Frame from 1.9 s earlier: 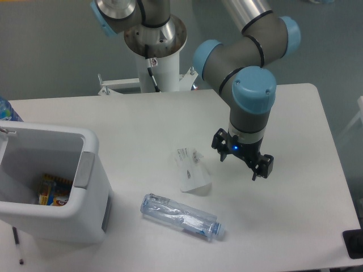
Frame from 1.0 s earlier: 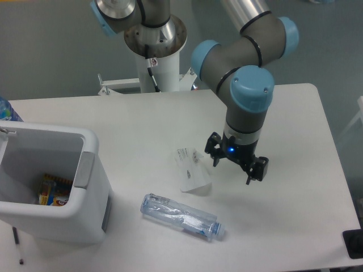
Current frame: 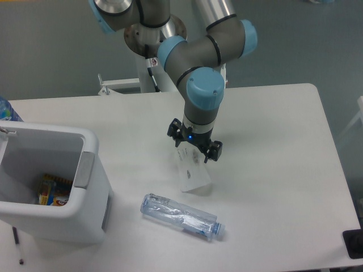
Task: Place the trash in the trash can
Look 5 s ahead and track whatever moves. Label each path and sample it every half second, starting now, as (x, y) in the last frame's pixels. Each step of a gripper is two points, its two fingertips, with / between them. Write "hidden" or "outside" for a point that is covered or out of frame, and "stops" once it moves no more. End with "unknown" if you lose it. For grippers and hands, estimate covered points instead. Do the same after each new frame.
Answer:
white plastic wrapper: (192, 171) (192, 171) (191, 171) (191, 175) (188, 183) (187, 195) (191, 203) (194, 209) (189, 210) (181, 208) (158, 203)
gripper: (206, 159)/(180, 145) (208, 164)/(184, 154) (196, 163)/(195, 163) (193, 166)/(193, 166) (187, 172)/(187, 172) (196, 187)/(196, 187) (204, 192)/(204, 192) (209, 203)/(209, 203) (205, 198)/(205, 198) (193, 196)/(193, 196) (183, 195)/(183, 195)

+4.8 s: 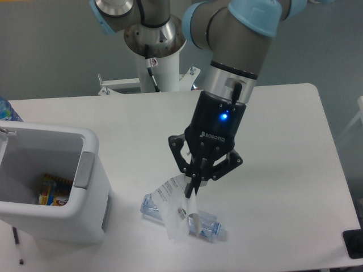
white plastic wrapper: (176, 207) (122, 196) (83, 189) (65, 188) (57, 188) stops
gripper: (191, 196)/(191, 196) (155, 191)/(155, 191) (83, 172)/(83, 172) (67, 169)/(41, 159) (75, 171)/(42, 158) (170, 185)/(132, 178) (213, 217)/(176, 217) (238, 204)/(205, 211) (231, 195)/(204, 210) (221, 208)/(197, 230) (212, 205)/(190, 229)

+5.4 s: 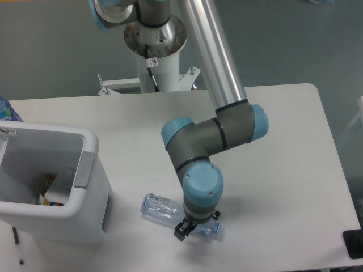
clear plastic bottle: (181, 216) (181, 218) (183, 216) (184, 217) (189, 221) (180, 220) (167, 219) (144, 210) (105, 204) (63, 208) (51, 201)
gripper: (207, 208)/(186, 231) (209, 214)/(190, 237) (208, 220)/(194, 236) (207, 222)/(195, 237) (211, 225)/(199, 240) (220, 231)/(206, 246) (197, 228)/(176, 239) (177, 220)/(151, 227) (130, 213)/(100, 217) (72, 217)/(40, 217) (80, 214)/(32, 213)

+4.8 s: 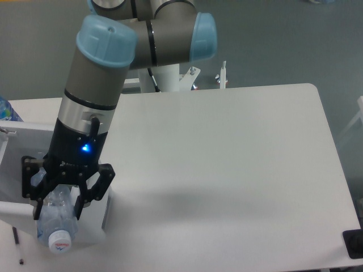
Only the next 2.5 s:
clear plastic bottle: (55, 207) (43, 193) (35, 196) stops
gripper: (75, 216)/(34, 216) (82, 212)/(29, 211) (141, 214)/(92, 217) (219, 206)/(179, 211) (258, 190)/(220, 192) (259, 179)/(224, 168)

